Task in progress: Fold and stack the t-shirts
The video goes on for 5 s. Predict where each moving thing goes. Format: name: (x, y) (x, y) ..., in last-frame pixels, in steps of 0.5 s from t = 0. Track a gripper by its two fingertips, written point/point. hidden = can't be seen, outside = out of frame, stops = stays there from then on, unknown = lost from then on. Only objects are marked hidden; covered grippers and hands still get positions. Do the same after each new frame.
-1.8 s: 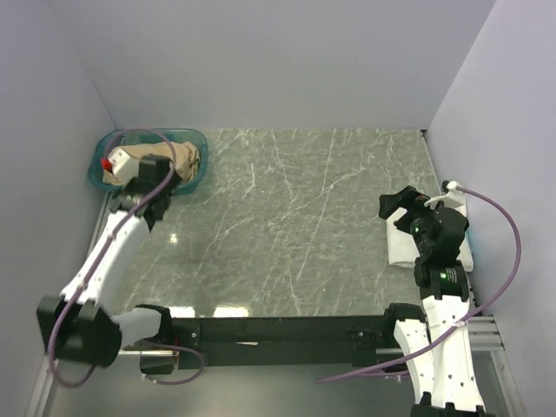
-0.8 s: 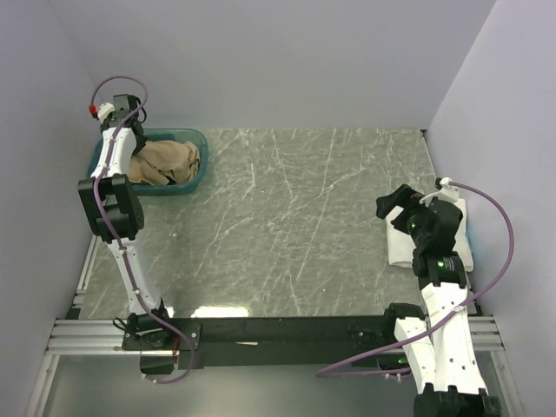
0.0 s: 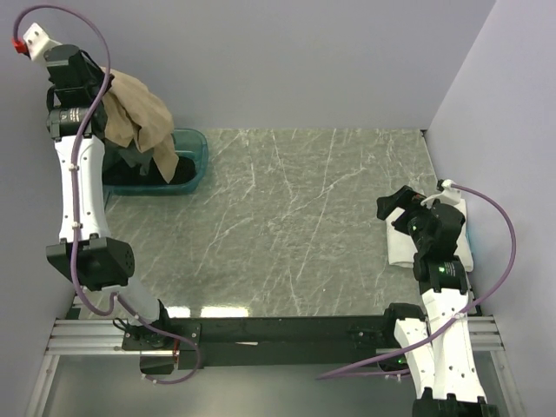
tan t-shirt: (137, 117) (150, 148) (154, 161) (155, 162) (156, 161) (152, 152) (164, 144) (257, 178) (289, 218) (287, 229) (283, 231)
robot's left gripper: (98, 71)/(98, 71) (111, 122)/(131, 102) (119, 143)/(138, 120) (141, 190)/(152, 176) (144, 177)/(144, 177) (128, 137)/(128, 137) (167, 38)/(167, 38) (247, 51)/(247, 51) (252, 156)/(252, 156) (224, 202)/(249, 193) (206, 245)/(231, 232)
robot's right gripper: (380, 198)/(405, 209) (379, 199)/(404, 211) (378, 200)/(403, 212) (377, 201)/(402, 213) (377, 201)/(402, 213) (377, 201)/(402, 213) (379, 200)/(404, 212) (379, 201)/(404, 212) (373, 202)/(398, 212) (350, 214)/(375, 219) (305, 255)/(331, 254)

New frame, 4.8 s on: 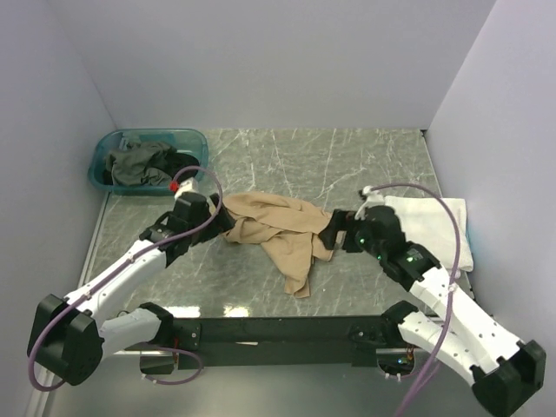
tan t-shirt: (283, 231) (283, 231) (285, 231) (296, 223) (299, 194) (292, 177) (294, 141) (306, 123) (298, 202) (302, 224) (301, 224)
robot's left gripper: (208, 232)/(234, 220) (218, 244)/(233, 237) (228, 237)/(228, 237) (227, 192)/(227, 192) (205, 134)/(205, 134) (185, 90)/(186, 90) (204, 31)/(204, 31) (214, 124)/(214, 124) (192, 229)/(212, 210) (217, 236)/(240, 221) (219, 245)/(242, 231)
robot's right gripper: (320, 234)/(346, 234) (294, 265)/(319, 264) (303, 269)/(303, 269) (331, 212)/(331, 212) (393, 167)/(393, 167) (395, 110)/(395, 110) (388, 35)/(388, 35) (376, 124)/(376, 124) (285, 295)/(299, 281) (288, 245)/(309, 237) (293, 253)/(315, 248)

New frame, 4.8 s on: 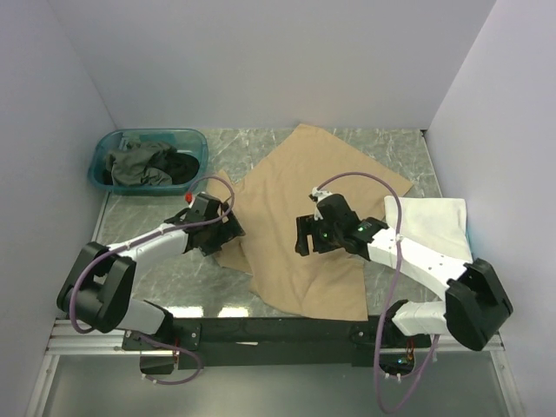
tan t-shirt: (302, 224) (296, 225) (279, 230) (273, 232) (273, 232) (271, 231) stops
robot's left gripper: (220, 247)/(244, 233) (200, 239)/(221, 221) (176, 239)/(196, 220) (166, 236)/(185, 215) (189, 241)/(210, 221) (204, 242)/(226, 226) (194, 220)/(216, 203) (219, 239)/(246, 228) (237, 331)/(269, 336) (241, 332)/(258, 332) (247, 332)/(252, 332)
robot's right gripper: (296, 249)/(317, 244) (279, 278)/(301, 268) (231, 324)/(247, 306) (205, 311)/(220, 291) (301, 192)/(325, 193) (314, 215)/(338, 218) (293, 249)/(318, 248) (338, 221)/(365, 230) (342, 232)/(367, 243) (341, 235)/(366, 245) (346, 237)/(371, 248)

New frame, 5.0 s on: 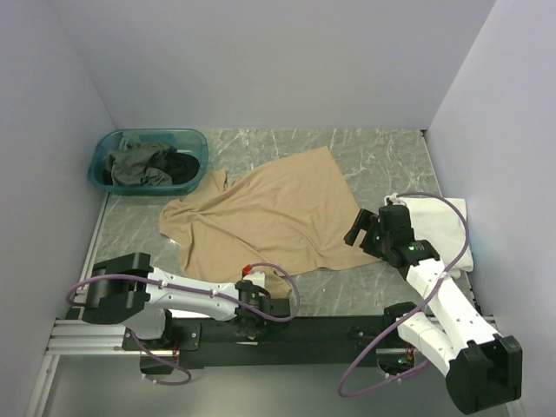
tan t-shirt: (269, 228) (270, 225) (270, 223) (269, 223) (269, 222) (277, 215) (261, 193) (258, 209) (261, 231) (281, 247) (275, 224)
robot's left gripper: (247, 332)/(252, 332) (242, 318)/(242, 318) (206, 266)/(206, 266) (200, 261)/(200, 261) (200, 260)/(200, 260) (197, 235)/(197, 235) (148, 151)/(148, 151) (47, 84)/(47, 84) (52, 83)/(52, 83) (191, 111)/(191, 111) (207, 119)/(207, 119)
robot's right gripper: (346, 237)/(371, 248) (351, 241)/(376, 254) (355, 256)/(378, 274) (365, 259)/(384, 275) (371, 258)/(371, 258) (380, 228)/(380, 228) (433, 163)/(433, 163) (501, 158)/(501, 158) (479, 163)/(479, 163) (394, 168)/(394, 168) (378, 165)/(378, 165)

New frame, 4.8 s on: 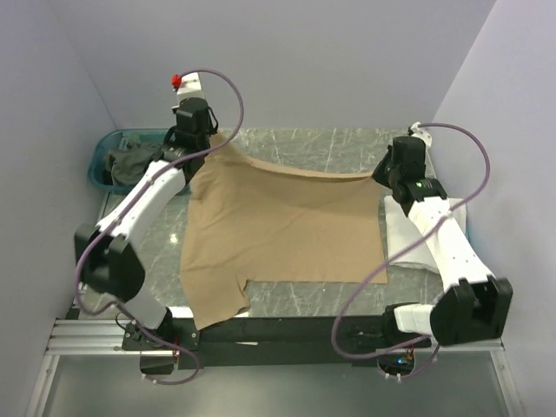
tan t-shirt: (274, 226) (277, 220) (283, 190) (265, 169) (262, 196) (286, 171) (296, 126) (291, 146) (291, 177) (289, 187) (286, 197)
robot's left gripper: (200, 117)/(200, 117) (214, 116)/(214, 116) (203, 111)/(203, 111) (82, 88)/(82, 88) (76, 91)/(76, 91) (181, 35)/(181, 35) (156, 30)/(156, 30) (202, 177)/(202, 177) (214, 223)/(214, 223) (202, 251)/(202, 251) (185, 255)/(185, 255)
robot's right gripper: (379, 170)/(379, 170) (377, 148)/(377, 148) (391, 139)/(391, 139) (477, 136)/(477, 136) (483, 144)/(483, 144) (429, 84)/(429, 84) (441, 58)/(441, 58) (384, 158)/(384, 158) (377, 195)/(377, 195) (386, 215)/(386, 215) (389, 238)/(389, 238)

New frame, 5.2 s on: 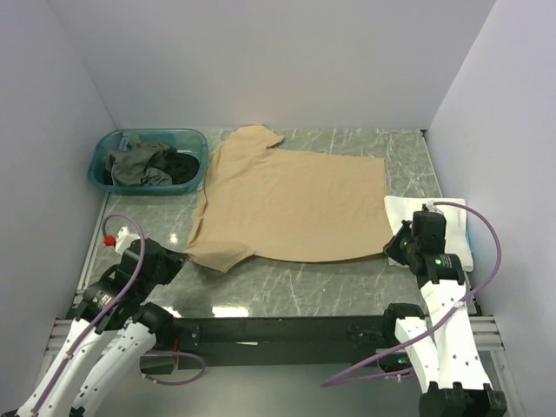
tan t-shirt: (285, 202) (287, 203) (289, 193) (290, 191) (290, 189) (290, 189) (290, 189) (290, 189) (285, 194) (275, 216) (273, 222)
robot's left gripper: (186, 255)/(186, 255) (200, 234)/(200, 234) (216, 196)/(216, 196) (223, 175)/(223, 175) (235, 168)/(235, 168) (229, 161)/(252, 165) (229, 160)/(255, 160) (222, 211)/(247, 204) (210, 224)/(234, 213) (190, 269)/(212, 249) (194, 250)/(215, 230)
robot's right gripper: (386, 247)/(386, 247) (383, 246)/(383, 246) (385, 228)/(385, 228) (384, 216)/(384, 216) (383, 211)/(383, 211) (383, 208)/(389, 211) (363, 194)/(384, 203) (339, 220)/(361, 227) (333, 230)/(356, 236) (327, 256)/(351, 262) (327, 241)/(351, 247)

